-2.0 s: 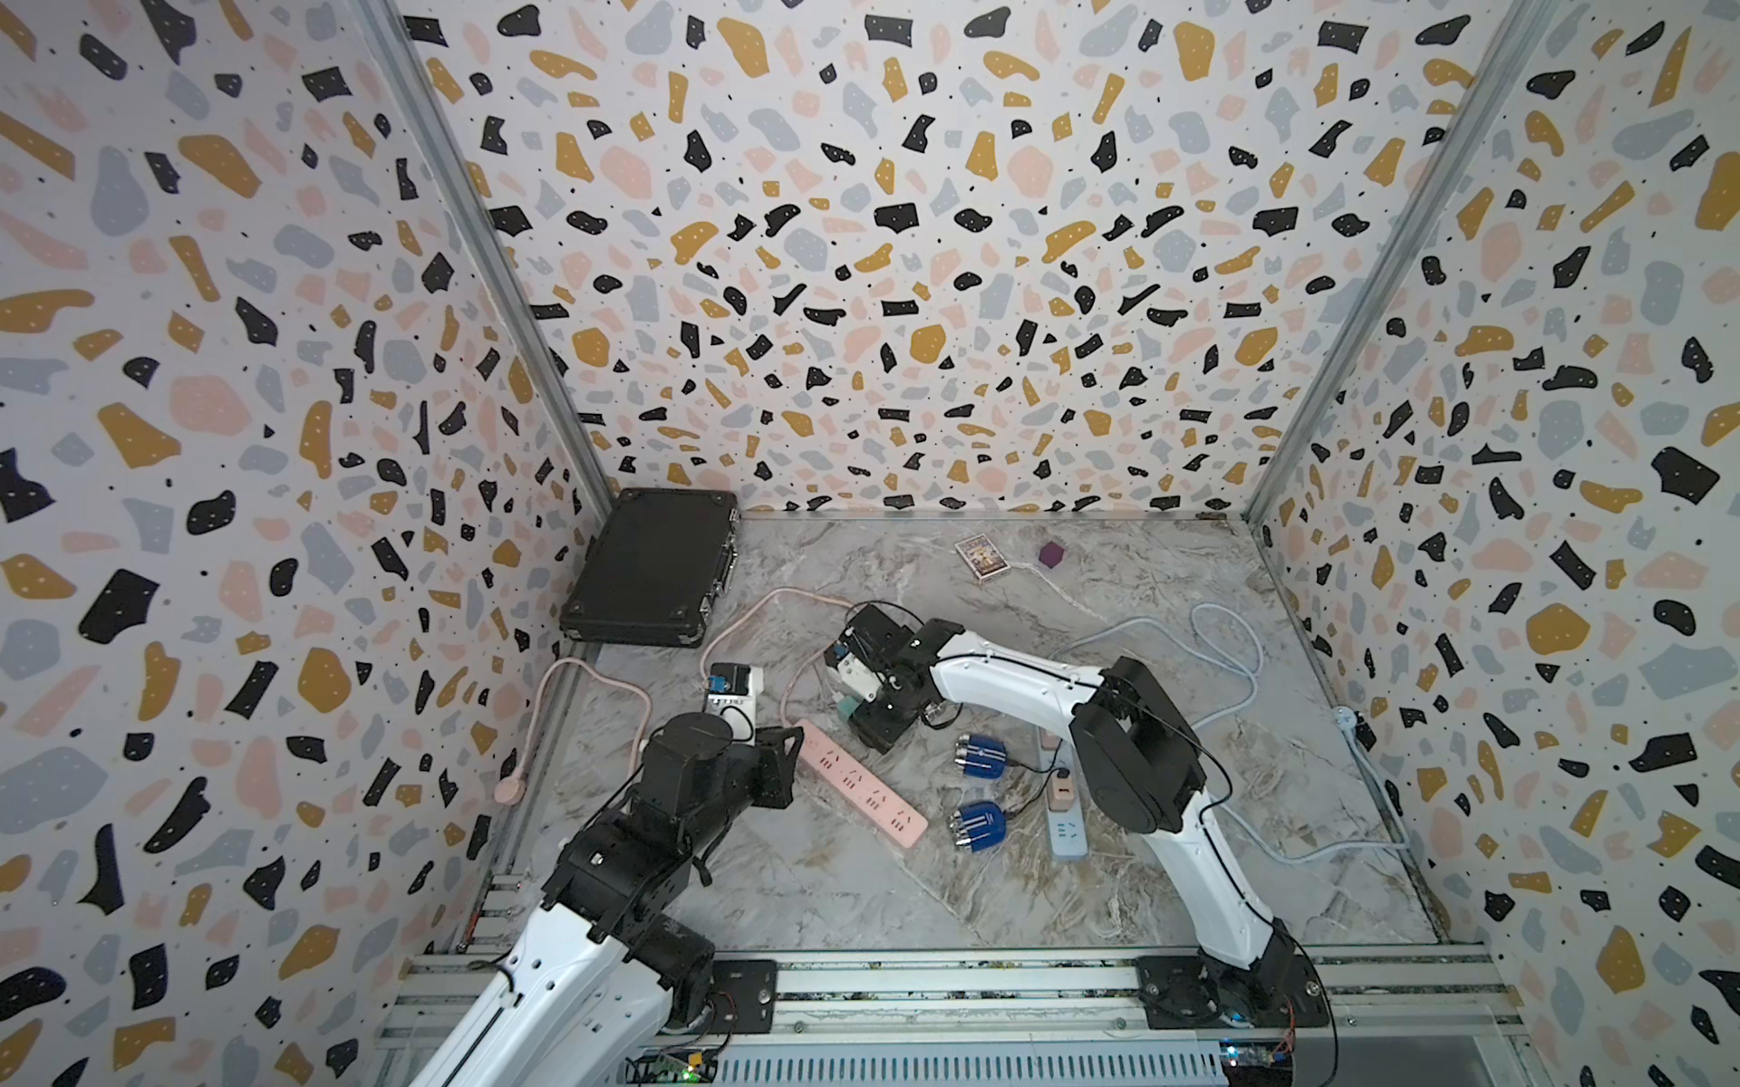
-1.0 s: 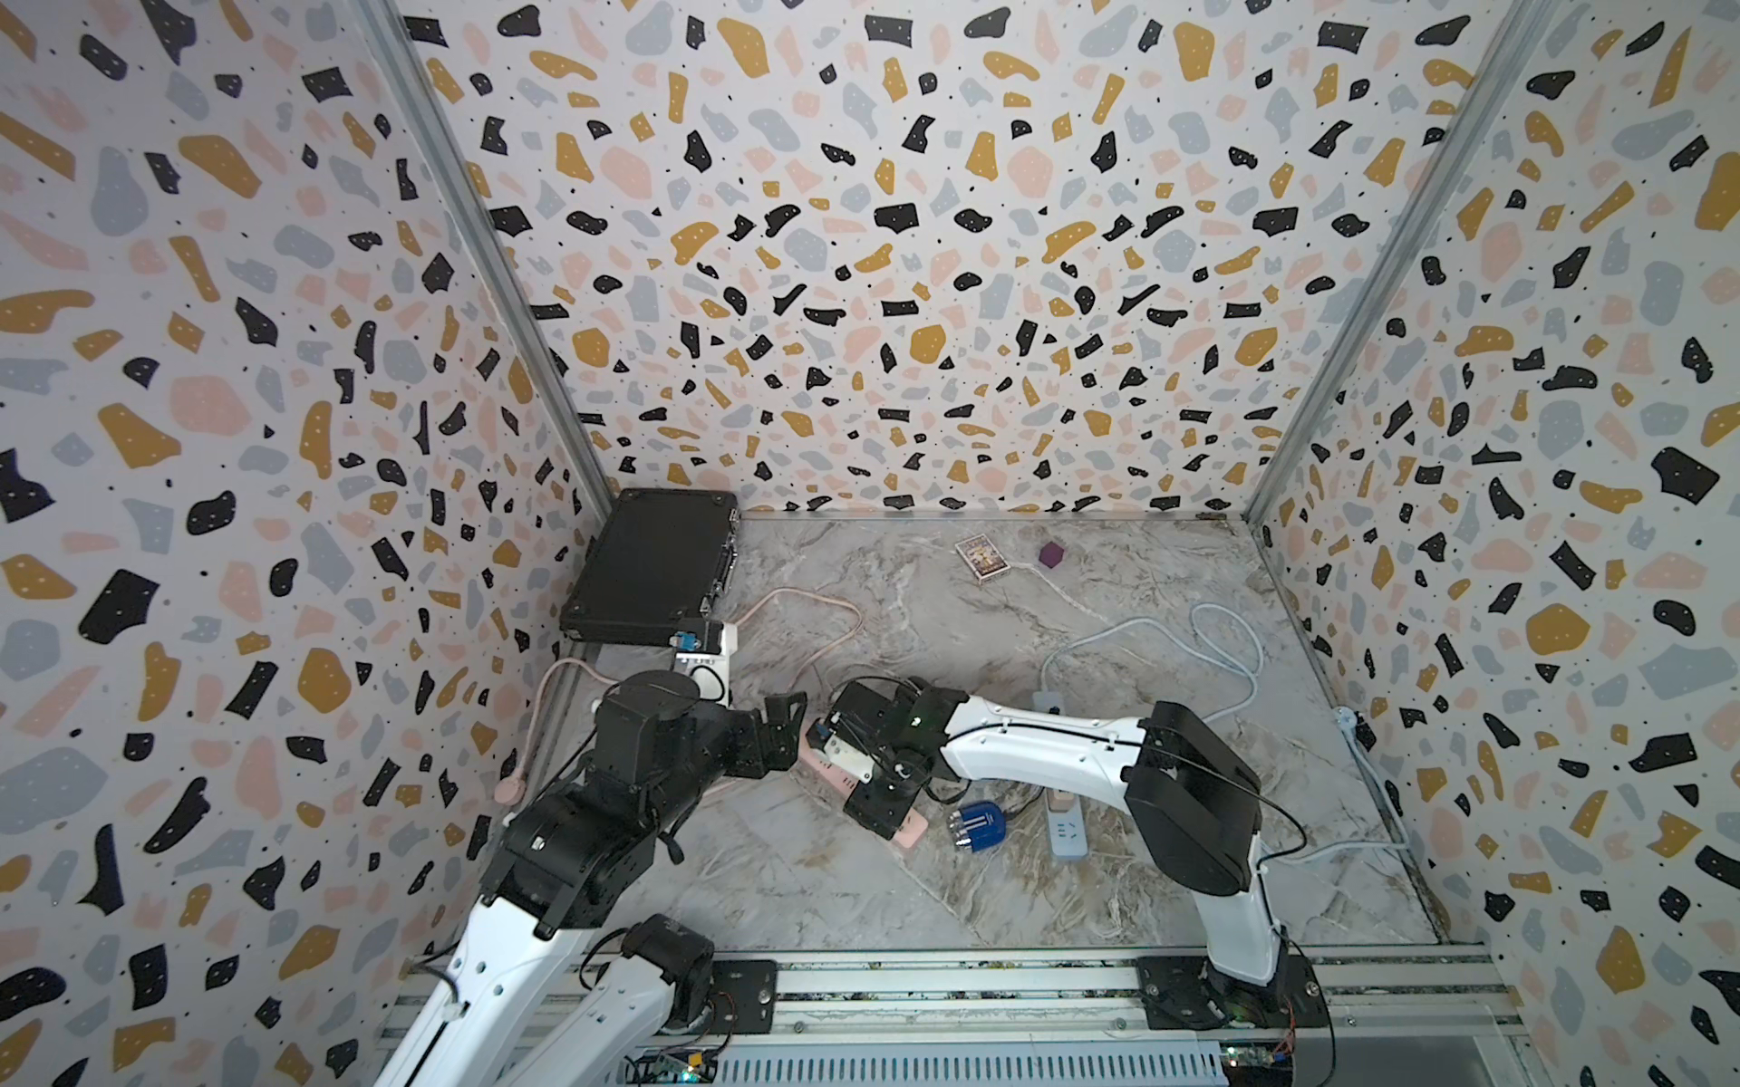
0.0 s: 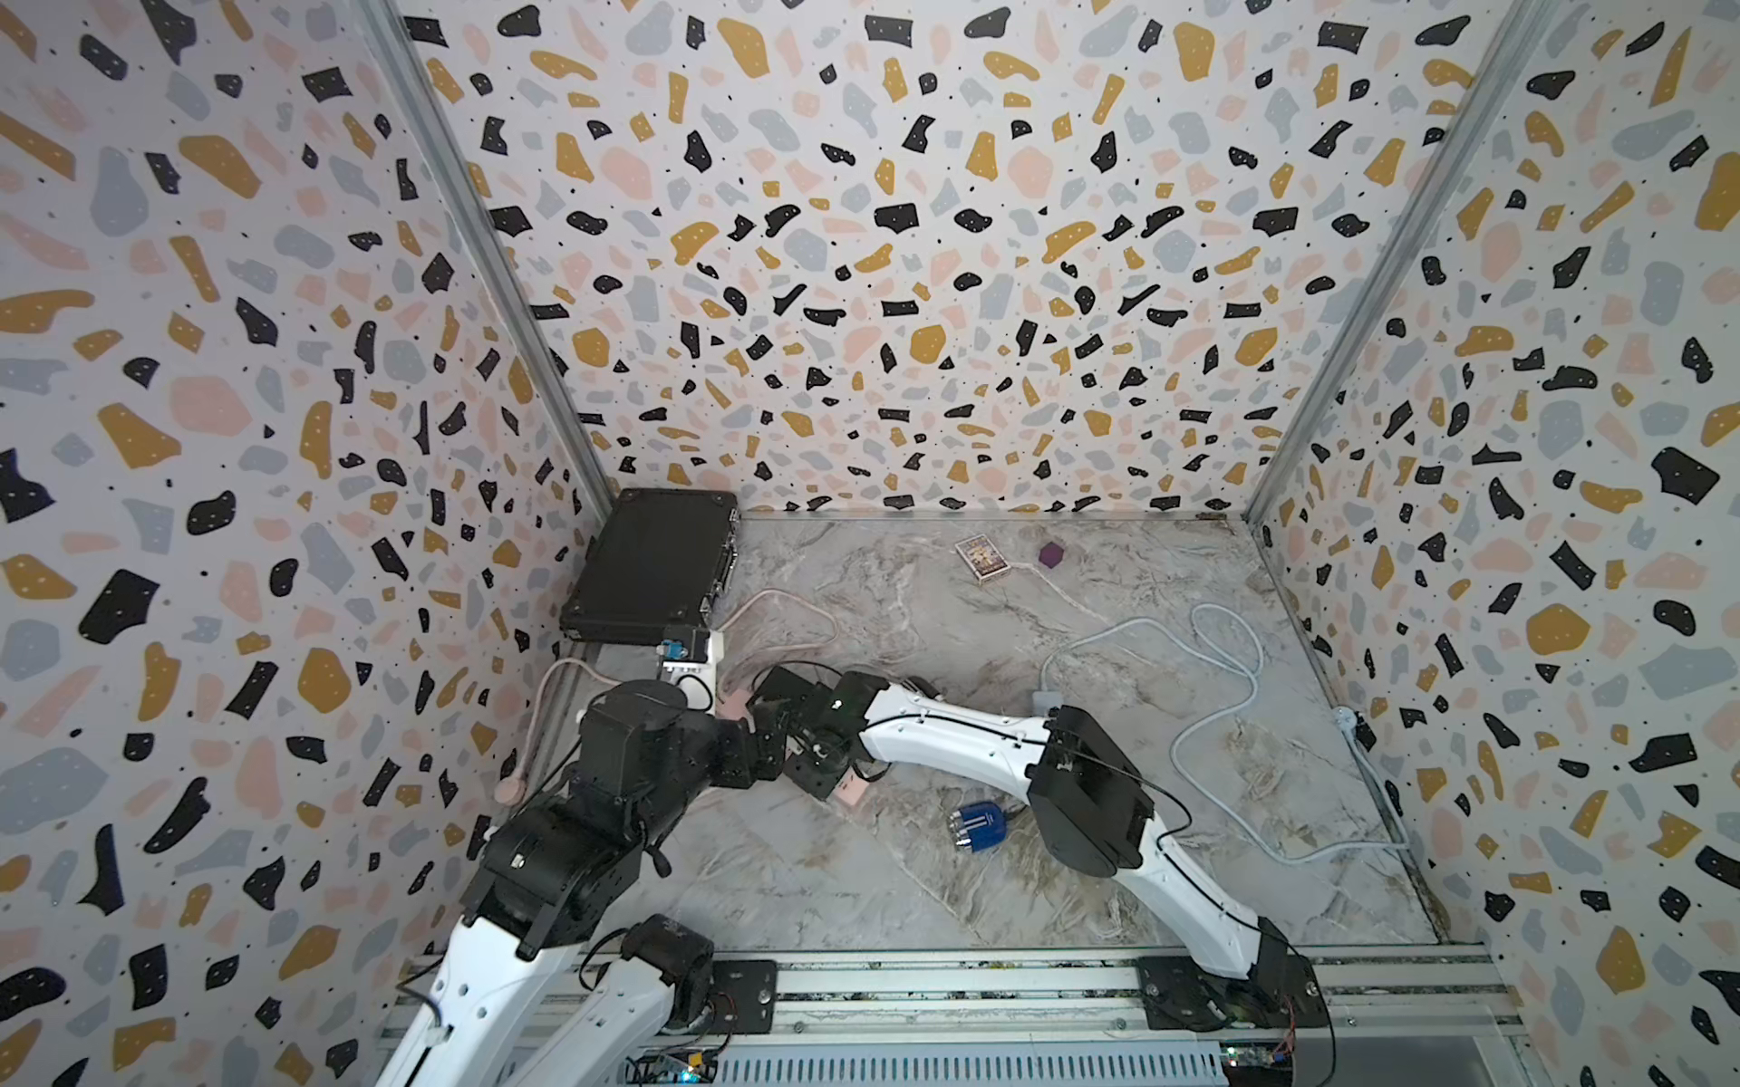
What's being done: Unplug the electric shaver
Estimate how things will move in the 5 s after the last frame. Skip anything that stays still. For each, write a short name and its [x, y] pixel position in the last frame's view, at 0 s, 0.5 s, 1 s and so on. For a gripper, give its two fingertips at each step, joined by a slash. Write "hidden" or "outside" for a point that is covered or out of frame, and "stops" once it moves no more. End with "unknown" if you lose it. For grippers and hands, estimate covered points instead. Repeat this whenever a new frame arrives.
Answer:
pink power strip: [799, 747] [799, 696] stops
robot's left gripper: [716, 700]/[790, 703] [718, 700]/[791, 704] [716, 700]/[795, 704] [784, 698]/[851, 716] [877, 738]/[931, 788] [921, 757]/[966, 821] [955, 774]/[995, 840] [963, 792]/[996, 859] [969, 796]/[996, 858] [981, 812]/[998, 854] [980, 812]/[996, 851]
robot's right gripper: [808, 776]/[827, 750] [801, 728]/[824, 707] [788, 741]/[822, 708] [907, 681]/[951, 647] [1041, 732]/[1092, 706] [1101, 742]/[1161, 720] [1100, 761]/[1159, 740] stops

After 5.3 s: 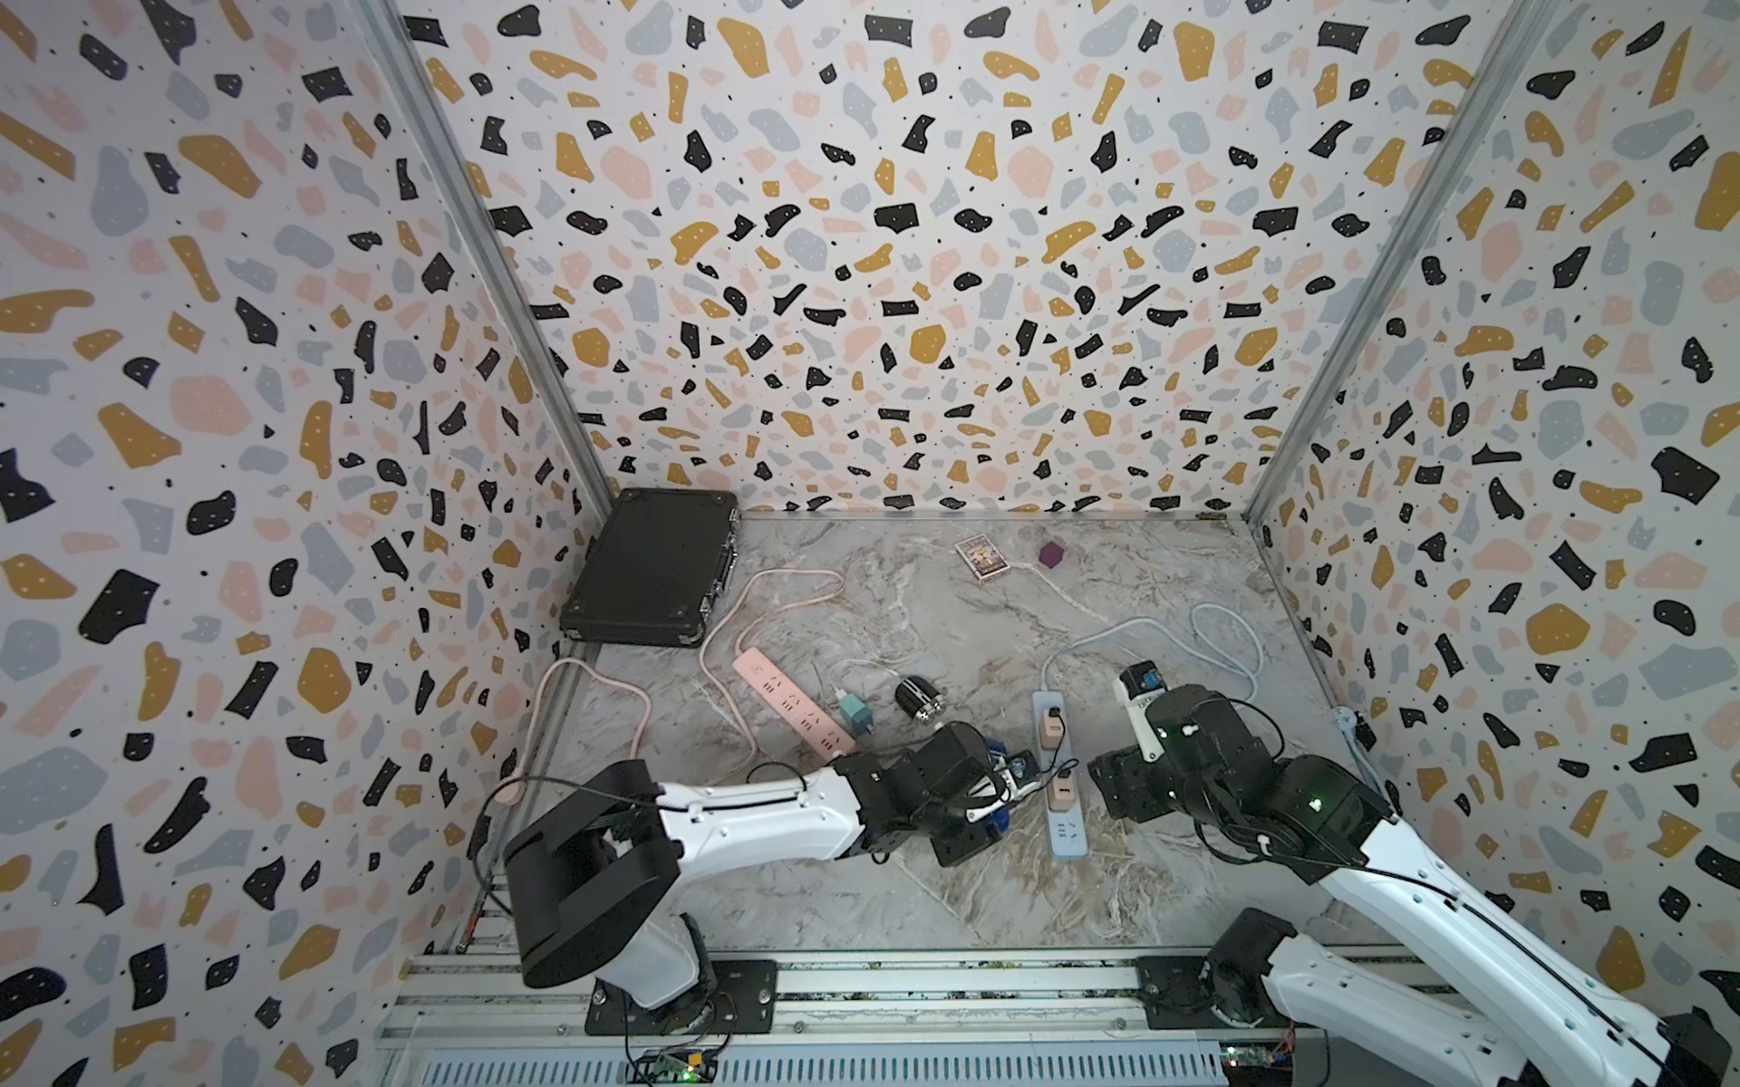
blue electric shaver: [984, 813] [989, 802] [993, 791] stops
robot's left gripper: [980, 797]/[997, 837] [990, 767]/[1010, 807] [988, 762]/[1009, 802] stops
robot's right gripper: [1092, 767]/[1149, 749] [1063, 769]/[1104, 760] [1030, 772]/[1052, 775] [1018, 769]/[1031, 777] [1014, 757]/[1021, 763] [1016, 760]/[1025, 768] [1021, 776]/[1029, 784] [1018, 768]/[1026, 777] [1020, 758]/[1027, 766] [1015, 752]/[1020, 758] [1017, 752]/[1018, 754]

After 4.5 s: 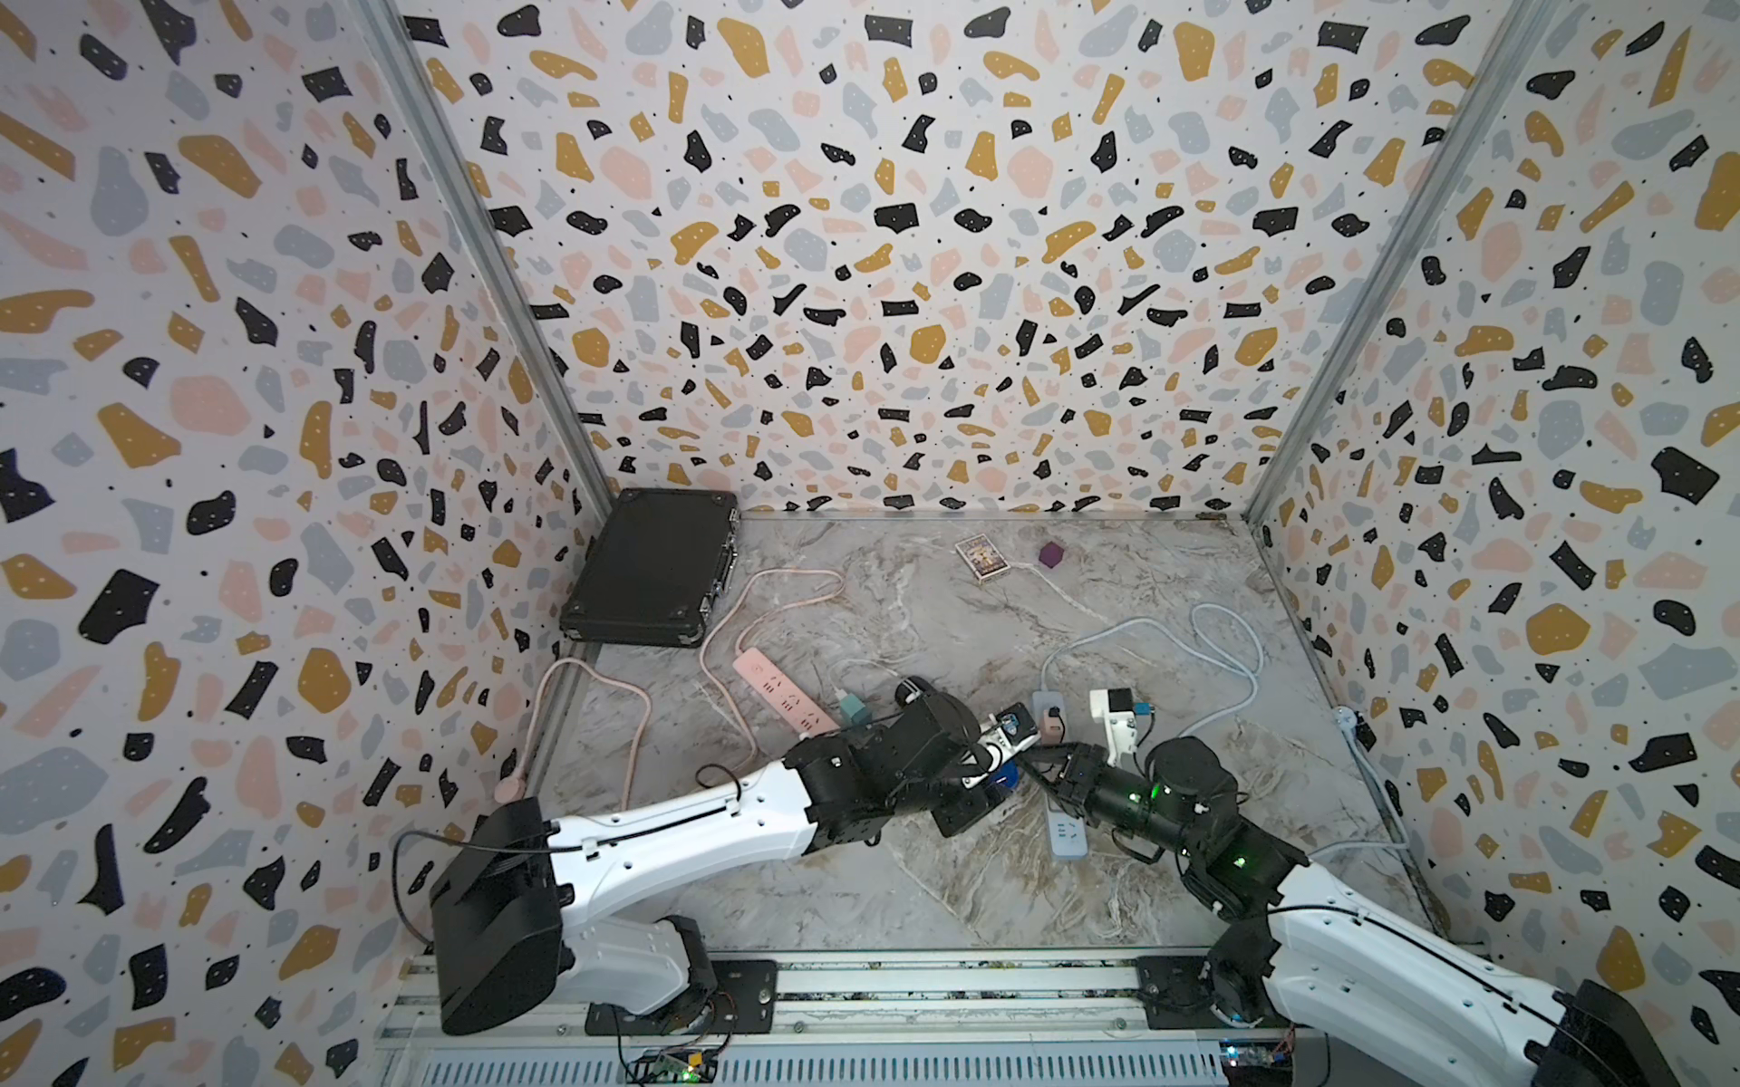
blue electric shaver: [995, 777] [995, 777] [1000, 774] [1005, 774] [1012, 774] [1013, 780] [983, 803] [965, 807] hidden hidden hidden
robot's left gripper: [984, 752]/[1007, 791] [985, 752]/[1007, 791] [993, 751]/[1016, 791] [999, 754]/[1022, 794] [1004, 753]/[1026, 793] [1010, 750]/[1034, 789] [973, 783]/[996, 821] [949, 792]/[973, 827] [912, 769]/[939, 797] [898, 760]/[927, 786] [888, 746]/[927, 778]
robot's right gripper: [1015, 752]/[1020, 758] [1017, 752]/[1018, 754] [1029, 747]/[1029, 749] [1036, 749]/[1036, 750] [1041, 747]/[1042, 749] [1053, 746]/[1054, 747] [1074, 720]/[1076, 721] [1055, 747]/[1057, 748] [1047, 778]/[1053, 780] [1033, 798]/[1049, 801] [1061, 802]/[1087, 801]

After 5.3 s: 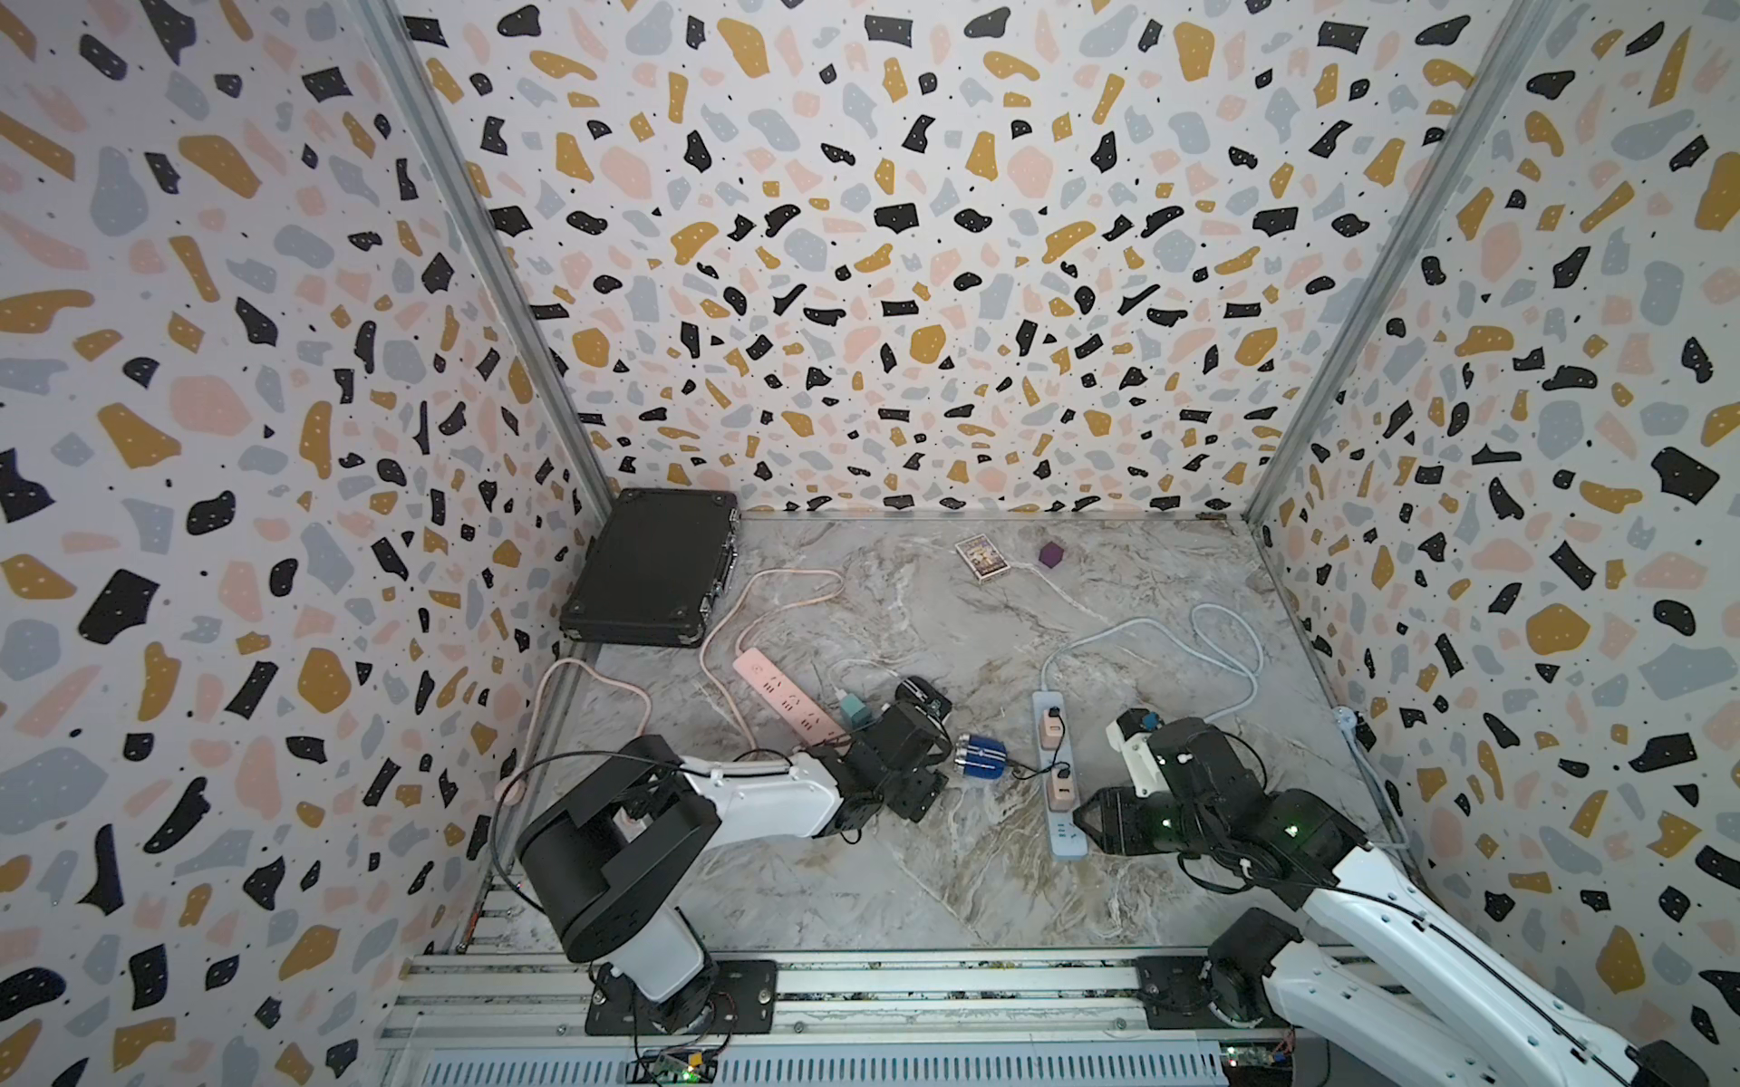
robot's left gripper: [887, 742]/[932, 777] [890, 698]/[949, 741] [883, 693]/[943, 736] [875, 696]/[936, 739] [874, 698]/[934, 741] [870, 700]/[930, 744] [927, 690]/[966, 720] [969, 711]/[993, 729] [981, 719]/[1002, 733] stops
robot's right gripper: [1074, 818]/[1106, 816] [1059, 816]/[1097, 806] [1048, 800]/[1087, 789] [1048, 789]/[1072, 783] [1048, 795]/[1080, 786] [1046, 797]/[1063, 791] [1041, 818]/[1057, 808] stops

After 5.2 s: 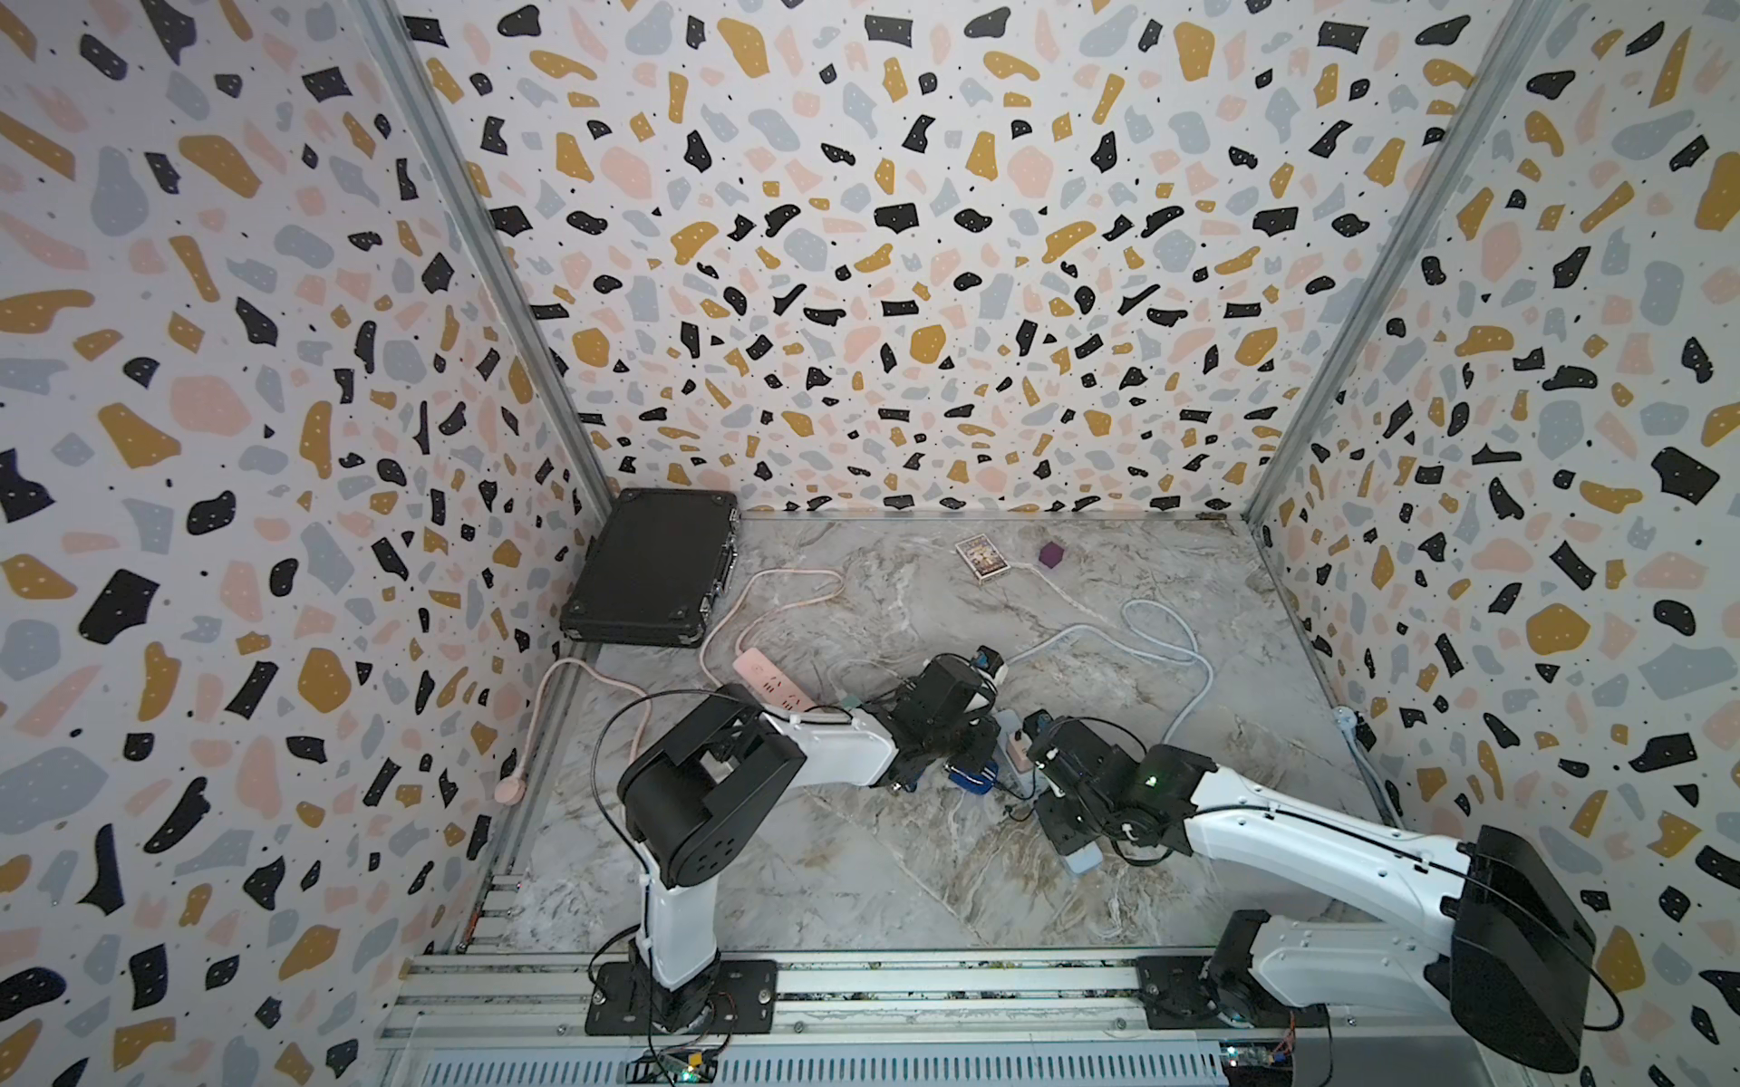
robot's left gripper: [990, 730]/[1001, 736] [980, 737]/[1012, 758] [977, 738]/[1017, 773] [986, 734]/[1023, 772] [1003, 731]/[1032, 762] [1000, 742]/[1026, 766] [1009, 743]/[1032, 765] [1017, 743]/[1039, 762] [1020, 739]/[1046, 761] stops

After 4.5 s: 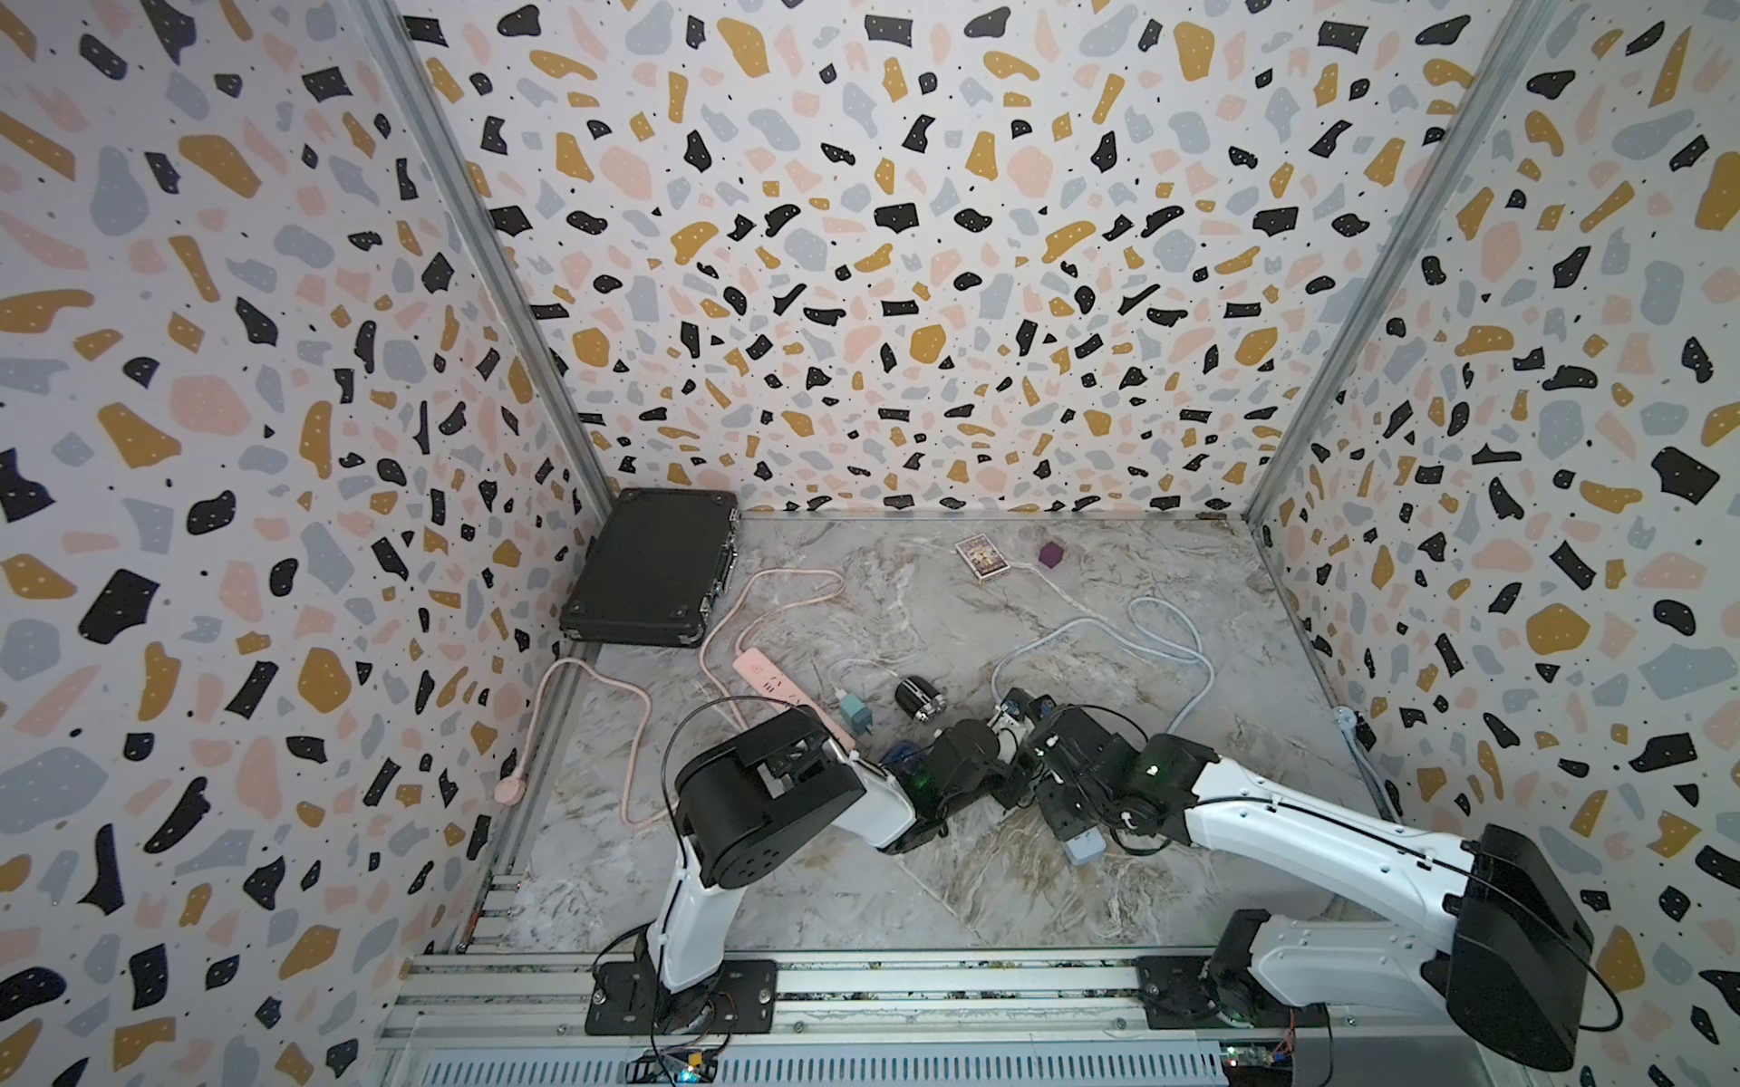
light blue power strip: [1047, 783] [1058, 777] [1071, 782] [1081, 795] stops
robot's left gripper: [1024, 738]/[1047, 759] [1032, 736]/[1054, 755] [1047, 739]/[1069, 758] [1052, 746]/[1074, 766] [1049, 747]/[1071, 768] [987, 759]/[1036, 811] [928, 688]/[993, 739] [863, 693]/[931, 738] [851, 701]/[919, 745] stops
robot's right gripper: [1047, 799]/[1064, 790] [1053, 794]/[1070, 785] [1064, 793]/[1081, 783] [1058, 771]/[1075, 760] [1053, 738]/[1071, 728] [1082, 729]/[1101, 719] [1032, 727]/[1049, 717] [945, 734]/[959, 726] [934, 731]/[947, 727] [945, 745]/[959, 744] [930, 732]/[953, 731]

